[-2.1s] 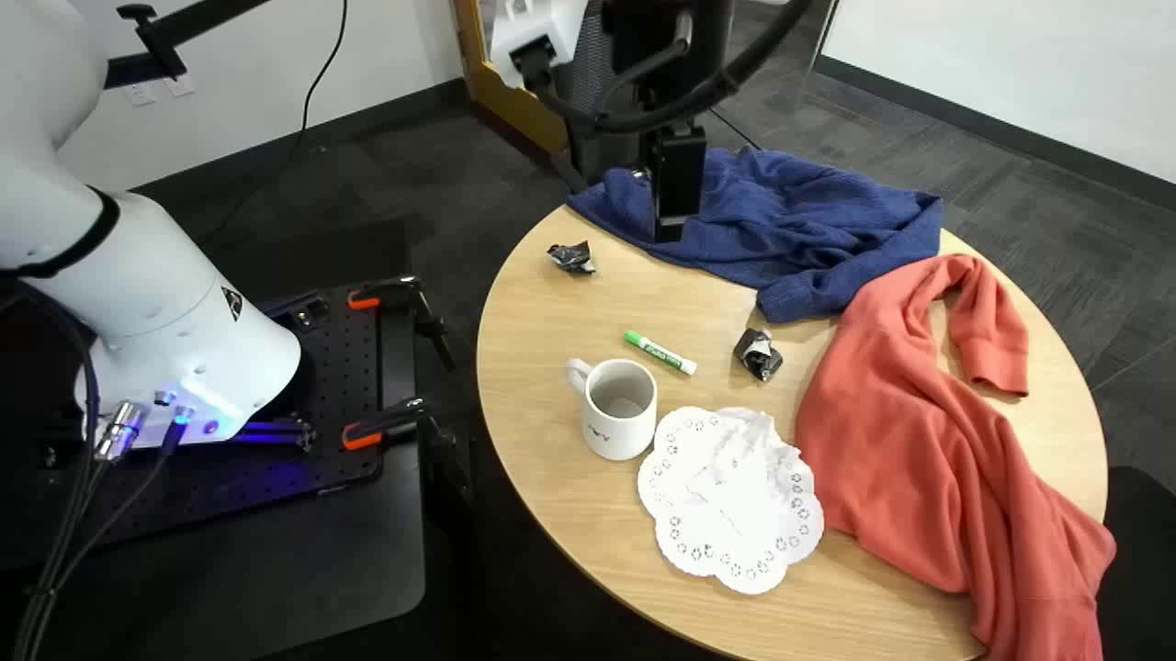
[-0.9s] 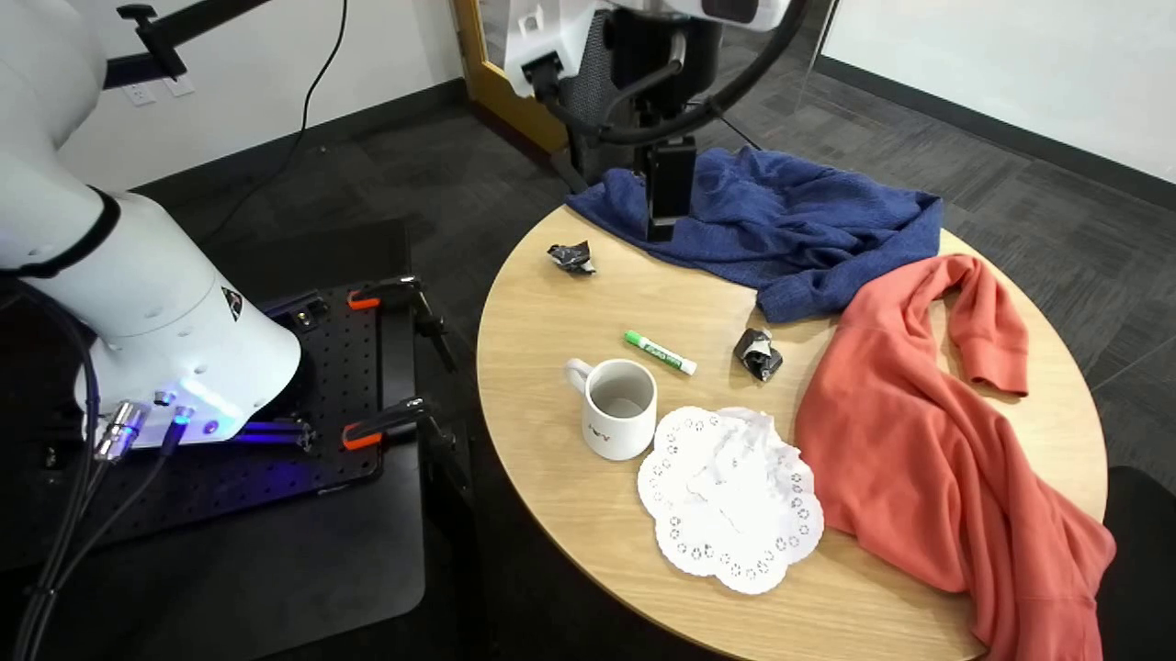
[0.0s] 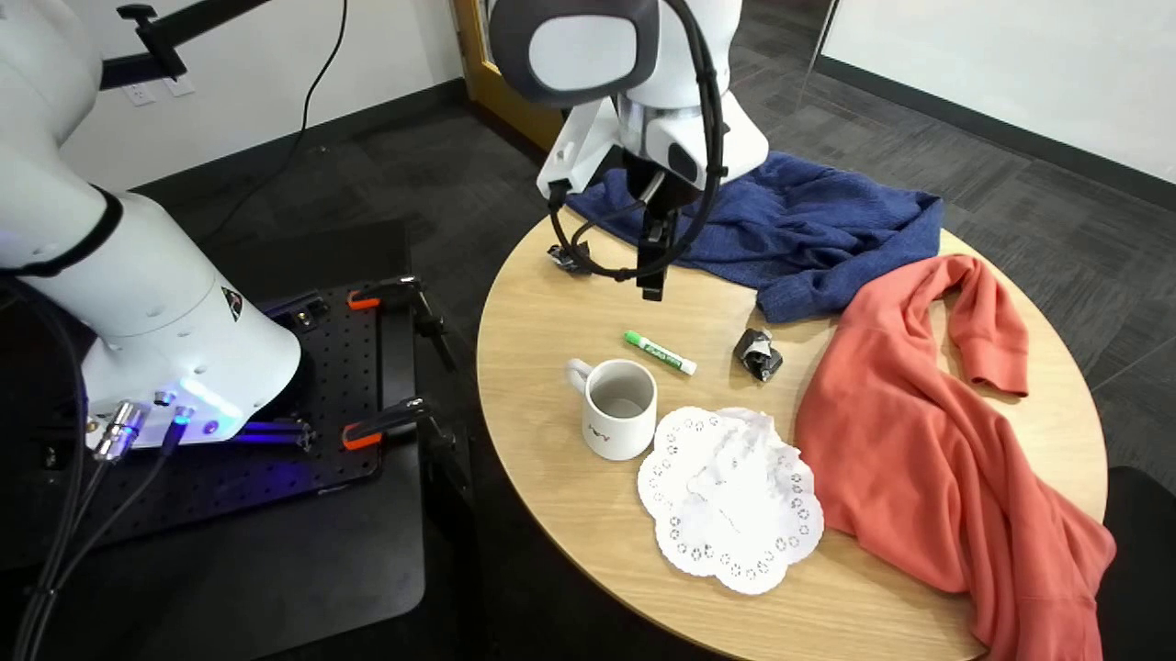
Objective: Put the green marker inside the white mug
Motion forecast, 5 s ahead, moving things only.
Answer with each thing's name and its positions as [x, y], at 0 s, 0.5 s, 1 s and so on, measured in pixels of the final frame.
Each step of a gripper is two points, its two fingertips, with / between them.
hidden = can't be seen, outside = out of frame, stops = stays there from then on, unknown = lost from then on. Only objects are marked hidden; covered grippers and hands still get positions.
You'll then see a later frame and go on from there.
green and white marker: [660, 353] [660, 353] [660, 353] [660, 353] [660, 353] [660, 353] [661, 351] [670, 343] [684, 322] [697, 308] [703, 304]
gripper: [656, 295]/[666, 243] [641, 315]/[656, 268] [642, 316]/[659, 268] [650, 332]/[671, 289] [657, 350]/[682, 311] [662, 368]/[688, 330] [672, 369]/[688, 348] [686, 363]/[692, 355] [702, 340]/[709, 331] [718, 321]/[725, 312] [723, 315]/[731, 307]

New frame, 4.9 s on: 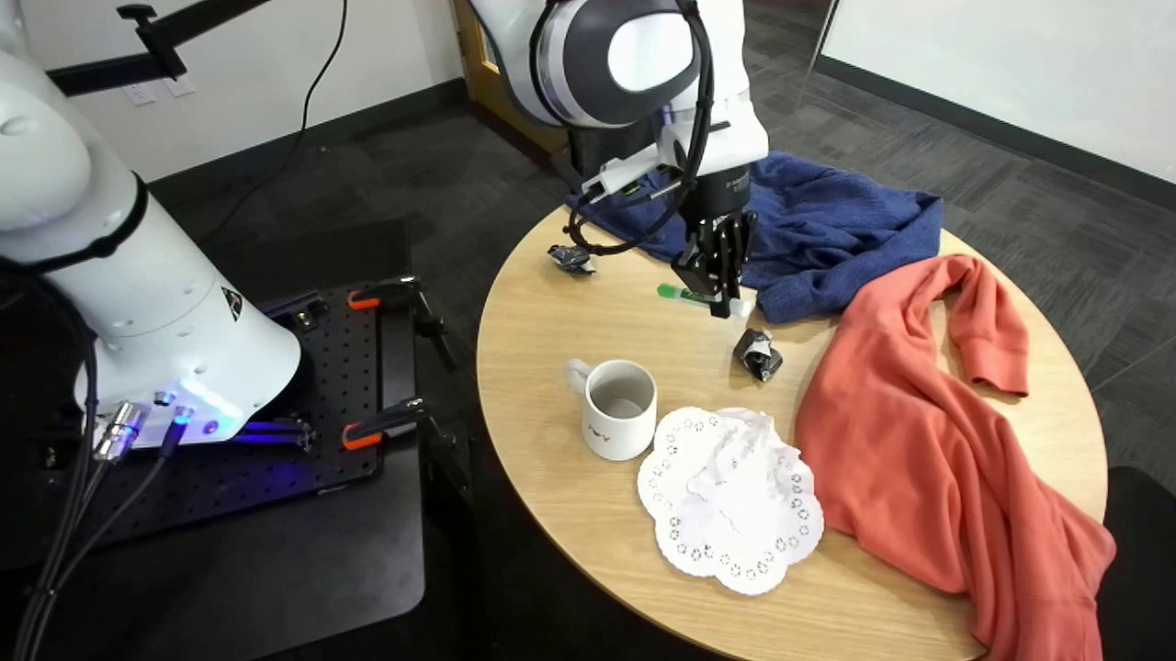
green and white marker: [704, 299] [700, 317] [711, 321] [723, 325] [700, 325] [674, 325] [656, 352] [642, 368] [636, 372] [631, 374] [625, 375]
gripper: [725, 312]/[732, 304] [719, 329]/[728, 321] [739, 351]/[750, 345] [736, 335]/[752, 332] [692, 307]/[710, 306] [671, 327]/[689, 327] [652, 363]/[671, 363] [638, 374]/[655, 375] [633, 376]/[650, 376] stops

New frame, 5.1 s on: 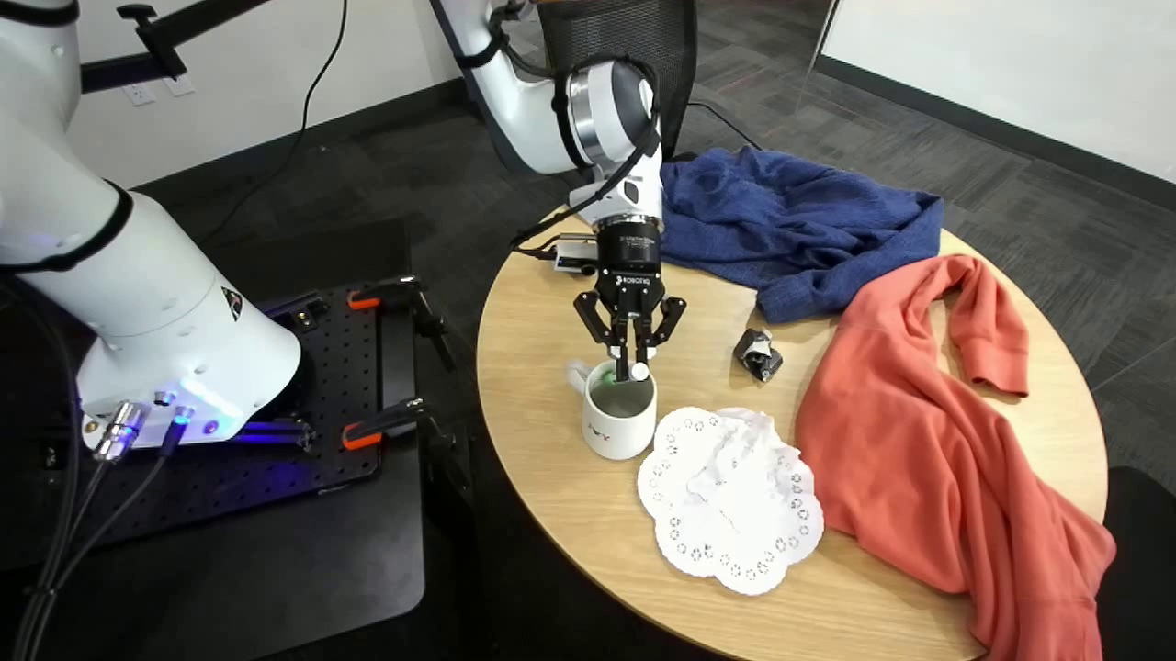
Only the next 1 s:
green and white marker: [625, 375] [616, 402] [616, 404]
gripper: [626, 379]/[641, 379] [612, 381]/[645, 381] [607, 368]/[679, 369]

